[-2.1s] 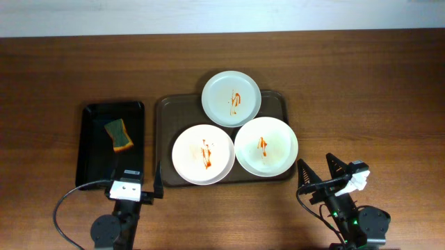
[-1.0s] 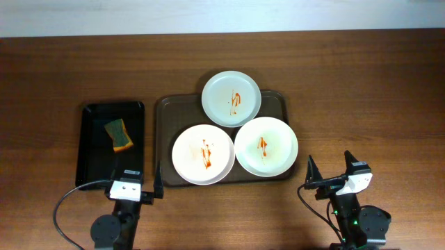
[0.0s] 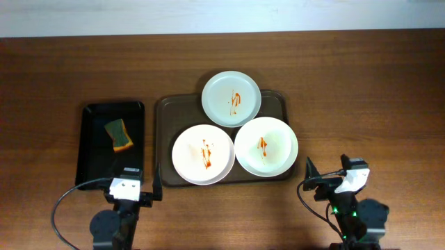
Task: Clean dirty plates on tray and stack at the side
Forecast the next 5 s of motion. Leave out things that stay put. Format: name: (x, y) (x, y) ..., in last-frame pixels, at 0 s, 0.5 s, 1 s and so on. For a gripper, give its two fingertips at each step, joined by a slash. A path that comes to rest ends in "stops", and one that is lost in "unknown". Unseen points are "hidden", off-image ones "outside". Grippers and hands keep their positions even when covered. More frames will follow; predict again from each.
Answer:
green and yellow sponge: (119, 135) (119, 135) hidden hidden (119, 135) (119, 135) (115, 137) (104, 152) (118, 141) (133, 134) (131, 133)
small black tray: (111, 144) (111, 144) (111, 144) (111, 144) (111, 144) (111, 144) (111, 144) (111, 144) (121, 135) (126, 131) (126, 131)
robot's left gripper: (116, 159)/(155, 163) (112, 147)/(151, 150) (119, 136)/(156, 140) (109, 112)/(147, 112) (99, 130)/(130, 120) (104, 137)/(121, 130) (111, 124)/(111, 124) (101, 146)/(101, 146) (127, 131)/(127, 131) (134, 127)/(134, 127) (132, 122)/(132, 122)
robot's right gripper: (309, 159)/(341, 156) (309, 149)/(341, 151) (308, 136)/(340, 142) stops

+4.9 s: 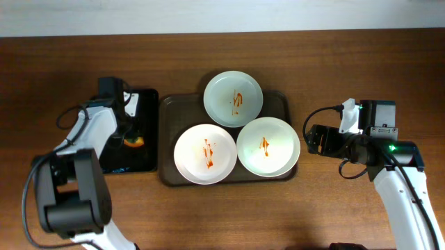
green and yellow sponge: (133, 136) (126, 123) (113, 76) (109, 71) (141, 82) (181, 98) (221, 113) (258, 128) (273, 140) (275, 144) (266, 149)
robot's left gripper: (134, 129)/(134, 129) (123, 113)/(123, 113) (110, 82)/(110, 82) (103, 76)/(103, 76) (125, 105)/(125, 105) (164, 109)/(164, 109) (222, 111)/(222, 111) (258, 124)/(258, 124) (276, 134)/(276, 134) (279, 140)/(279, 140) (267, 144)/(267, 144)
robot's right gripper: (307, 137)/(338, 142) (307, 137)/(338, 142) (307, 137)/(338, 142) (307, 137)/(338, 142) (314, 141)/(321, 142) (300, 144)/(305, 145) (300, 145)/(300, 145) (298, 144)/(304, 146) (293, 144)/(298, 145) stops

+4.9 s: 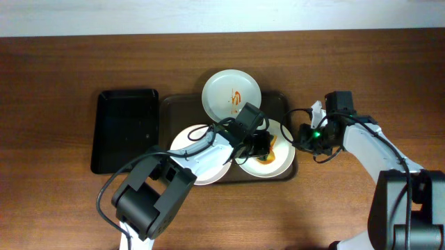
green and yellow sponge: (266, 149) (265, 149) (254, 144) (252, 129) (257, 136) (261, 148) (253, 147) (229, 133) (213, 129) (197, 126) (196, 126)
robot's left gripper: (268, 145)/(268, 145) (266, 144)/(266, 144) (257, 142)/(257, 142) (250, 125)/(250, 125) (258, 129)/(258, 129) (264, 143)/(264, 143) (253, 144)/(253, 144) (228, 125)/(228, 125) (199, 118)/(199, 118) stops
robot's right gripper: (293, 144)/(297, 145) (287, 148)/(287, 148) (290, 151)/(290, 151) (290, 151)/(291, 152) (289, 152)/(290, 152) (289, 152)/(290, 152) (289, 152)/(290, 152) (286, 150)/(288, 150) (284, 143)/(292, 145) (289, 155)/(298, 156) (281, 158)/(289, 160)

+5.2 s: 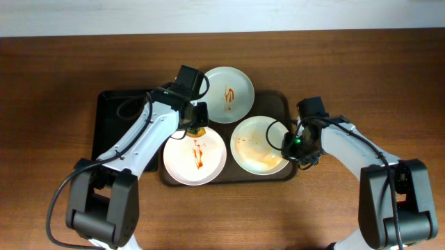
pale green plate: (261, 145) (265, 143) (283, 133) (280, 137) (287, 133) (286, 133) (283, 136) (286, 130) (283, 111) (282, 106) (284, 102)
robot's right gripper: (284, 157)/(289, 158) (288, 156)/(288, 156) (315, 137)/(315, 137) (310, 139)/(311, 139) (316, 143)/(316, 143) (309, 139)/(309, 139) (313, 138)/(313, 138) (318, 131)/(319, 131) (311, 114)/(311, 114) (309, 109)/(309, 109) (308, 105)/(308, 105)

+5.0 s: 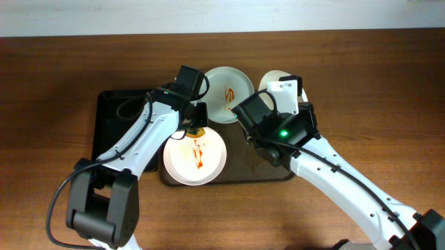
green and yellow sponge: (196, 126) (196, 126) (196, 126) (192, 143) (193, 156) (196, 158) (201, 157) (207, 156) stops
pale green plate: (284, 101) (306, 106) (348, 123) stops
robot's left gripper: (194, 118)/(194, 118) (194, 118)/(194, 118) (194, 119)/(194, 119) (191, 138)/(191, 138) (195, 153)/(195, 153) (196, 152)/(196, 152) (204, 155)/(204, 155) (208, 149)/(208, 149) stops
robot's right gripper: (307, 106)/(308, 106) (348, 111)/(348, 111) (373, 140)/(373, 141) (329, 124)/(342, 131) (242, 144)/(256, 144) (231, 150)/(241, 152) (230, 151)/(242, 154) (229, 151)/(242, 155) (225, 152)/(239, 155) (226, 155)/(236, 157) (228, 156)/(235, 158)

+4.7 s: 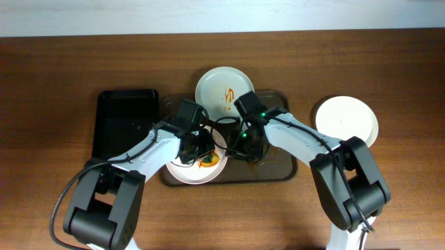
green and yellow sponge: (209, 156) (209, 152) (214, 151) (222, 158) (222, 157) (217, 154) (200, 145) (169, 131) (140, 126) (138, 134) (134, 137)
pinkish white plate: (197, 154) (205, 154) (219, 153) (220, 153) (218, 152) (216, 150) (216, 150) (218, 150) (219, 151) (218, 150) (242, 137)
robot's left gripper: (208, 149)/(208, 149) (208, 149)/(208, 149) (213, 146)/(213, 146) (224, 153)/(224, 153) (227, 154)/(227, 154) (213, 146)/(213, 146) (197, 139)/(197, 139) (173, 129)/(173, 129) (136, 124)/(136, 124) (128, 132)/(133, 131) (127, 132)/(132, 131)
robot's right gripper: (227, 155)/(235, 157) (234, 158)/(240, 160) (243, 157)/(249, 159) (244, 156)/(250, 158) (245, 156)/(251, 158) (245, 156)/(251, 158) (245, 156)/(251, 158) (246, 157)/(252, 158) (241, 149)/(251, 150) (246, 151)/(247, 151) (269, 136)/(269, 136)

